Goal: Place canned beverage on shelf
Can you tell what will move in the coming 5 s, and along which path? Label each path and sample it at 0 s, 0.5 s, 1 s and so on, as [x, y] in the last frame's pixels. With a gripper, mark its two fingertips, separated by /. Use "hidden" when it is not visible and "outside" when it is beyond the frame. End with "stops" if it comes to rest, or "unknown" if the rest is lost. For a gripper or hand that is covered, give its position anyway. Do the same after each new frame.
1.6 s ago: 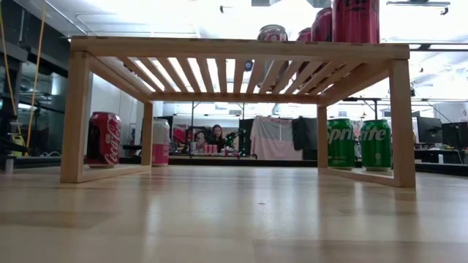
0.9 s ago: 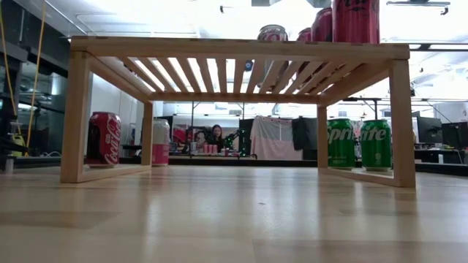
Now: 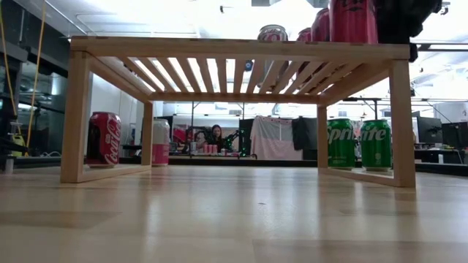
robot's right gripper: [361, 68]/[361, 69] [348, 63]/[348, 63] [342, 57]/[342, 57] [362, 37]/[362, 37] [364, 18]/[364, 18] [369, 23]/[369, 23] [371, 25]/[371, 25] [371, 25]/[371, 25] [363, 14]/[363, 14] outside outside

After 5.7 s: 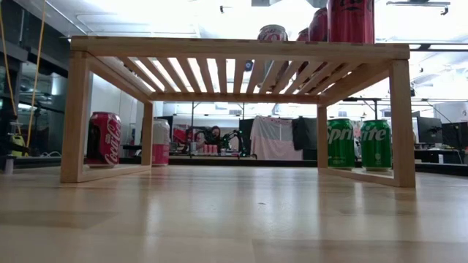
silver Diet Coke can: hidden hidden hidden hidden hidden hidden hidden hidden [282, 13] [279, 30] [280, 31]
robot's left gripper: outside outside outside outside outside outside outside outside [277, 0]/outside [272, 21]/[289, 6] [273, 26]/[294, 5]

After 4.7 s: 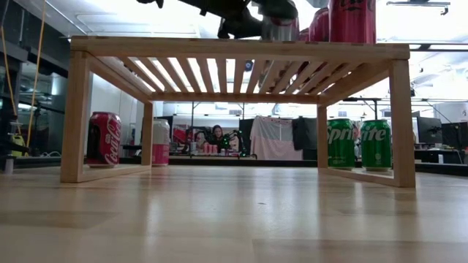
robot's left gripper: [275, 24]/[291, 8] [271, 23]/outside outside outside outside stops

